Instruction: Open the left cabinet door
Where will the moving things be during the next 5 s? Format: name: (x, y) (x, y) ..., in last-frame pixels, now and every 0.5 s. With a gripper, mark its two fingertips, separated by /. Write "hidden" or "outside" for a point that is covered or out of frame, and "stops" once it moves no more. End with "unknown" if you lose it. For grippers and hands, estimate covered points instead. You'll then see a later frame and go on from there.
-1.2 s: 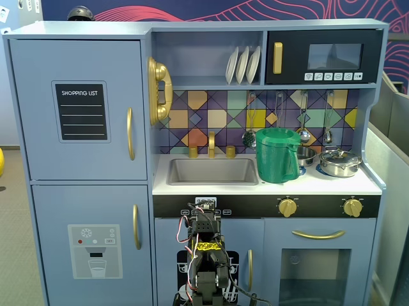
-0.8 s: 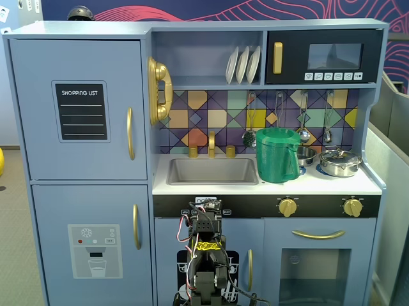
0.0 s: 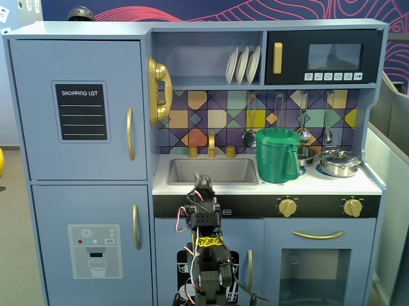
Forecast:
blue cabinet door with shopping list: (82, 110) (82, 110) (82, 110) (82, 110) (82, 110) (78, 114) (71, 118) (69, 119) (68, 119) (59, 122) (50, 125)
gripper: (207, 230)/(205, 229) (173, 175)/(169, 177) (148, 149)/(142, 152) (141, 151)/(133, 154) (134, 140)/(126, 143) (109, 152)/(102, 157) (102, 164)/(96, 171) (139, 159)/(132, 164) (152, 174)/(146, 178) (105, 182)/(100, 190) (118, 180)/(112, 186)

